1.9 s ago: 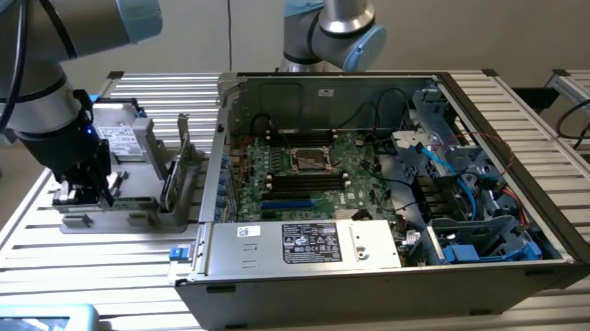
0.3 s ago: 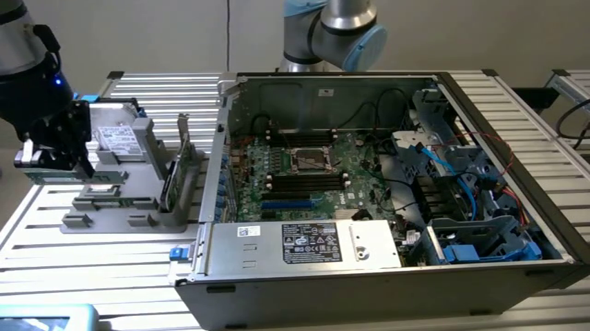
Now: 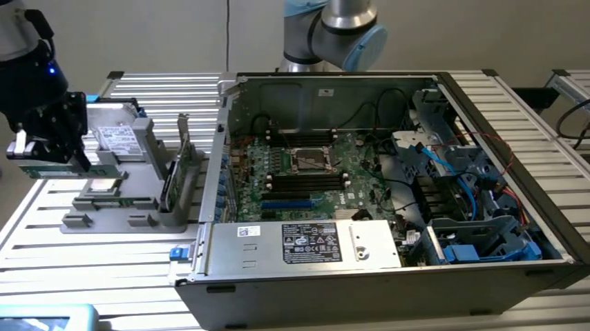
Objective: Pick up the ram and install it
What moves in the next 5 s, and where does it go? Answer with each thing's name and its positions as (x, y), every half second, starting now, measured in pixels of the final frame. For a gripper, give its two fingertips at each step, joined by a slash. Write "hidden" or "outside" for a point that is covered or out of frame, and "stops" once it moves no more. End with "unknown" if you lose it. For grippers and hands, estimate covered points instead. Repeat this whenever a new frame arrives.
green RAM stick: (71, 171) (68, 160) (69, 148) (72, 135) (80, 124) (94, 119) (110, 116) (126, 114) (146, 113) (166, 113) (183, 112)
gripper: (83, 170)/(82, 172) (81, 159)/(80, 161) (83, 147)/(82, 149) (88, 134)/(86, 135) (96, 122)/(95, 123) (109, 116)/(108, 117) (127, 114)/(126, 115) (145, 112)/(145, 114) (165, 111)/(164, 113) (182, 110)/(182, 112) (200, 110)/(199, 111)

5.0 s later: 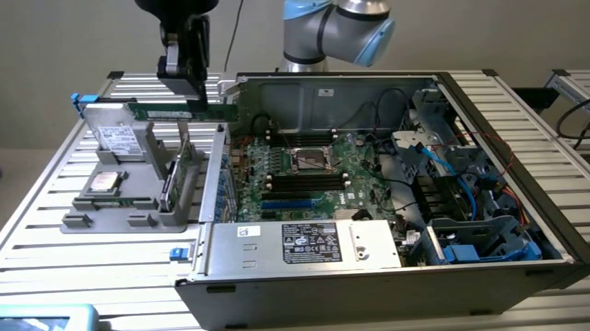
green RAM stick: (183, 112) (201, 111) (219, 111) (238, 110) (256, 110) (275, 109) (292, 109) (304, 109) (312, 107) (311, 103) (311, 99)
gripper: (200, 110)/(199, 111) (218, 109)/(218, 111) (236, 109)/(236, 110) (254, 108)/(254, 110) (272, 108)/(272, 109) (290, 107)/(290, 109) (307, 107)/(308, 109) (323, 107)/(323, 108) (326, 104)/(326, 106) (325, 100)/(326, 102) (324, 97)/(325, 98)

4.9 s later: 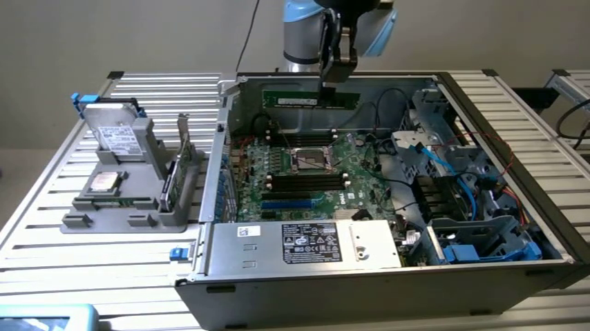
green RAM stick: (311, 99) (311, 96) (311, 95) (313, 96) (312, 97) (313, 98) (313, 102) (313, 106) (313, 110) (313, 113) (313, 117)
gripper: (325, 97)/(325, 99) (324, 94)/(324, 95) (324, 92)/(325, 93) (325, 94)/(326, 95) (324, 94)/(325, 96) (324, 96)/(325, 97) (326, 99)/(326, 100) (326, 103)/(326, 104) (326, 108)/(326, 109) (325, 111)/(326, 112) (325, 114)/(325, 115)

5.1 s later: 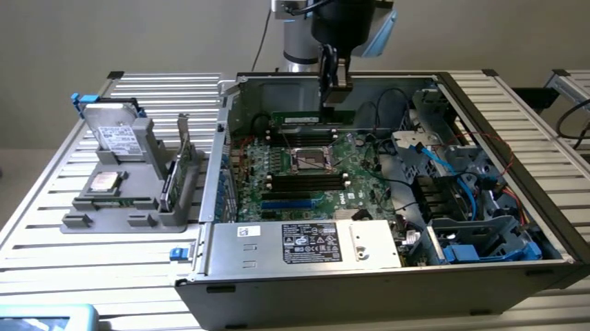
green RAM stick: (313, 118) (312, 122) (312, 126) (312, 130) (312, 133) (312, 135) (311, 137) (311, 139) (311, 142) (311, 145) (311, 148)
gripper: (325, 115)/(325, 116) (324, 120)/(324, 121) (324, 124)/(324, 125) (323, 127)/(324, 128) (323, 131)/(323, 132) (323, 134)/(323, 135) (323, 135)/(323, 137) (322, 137)/(323, 138) (322, 140)/(322, 141) (322, 143)/(322, 144) (322, 147)/(322, 148)

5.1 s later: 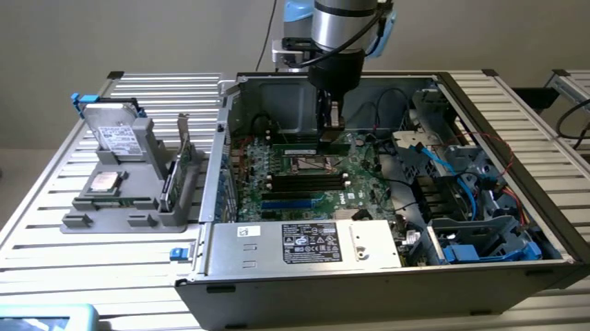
green RAM stick: (311, 149) (311, 151) (311, 152) (311, 154) (311, 156) (311, 158) (310, 160) (310, 162) (310, 164) (310, 167) (310, 169)
gripper: (322, 148)/(322, 149) (321, 151)/(321, 152) (321, 153)/(321, 154) (321, 153)/(321, 154) (321, 155)/(321, 156) (321, 157)/(321, 158) (320, 159)/(320, 160) (320, 161)/(320, 162) (320, 162)/(320, 164) (320, 165)/(320, 166) (319, 167)/(320, 168)

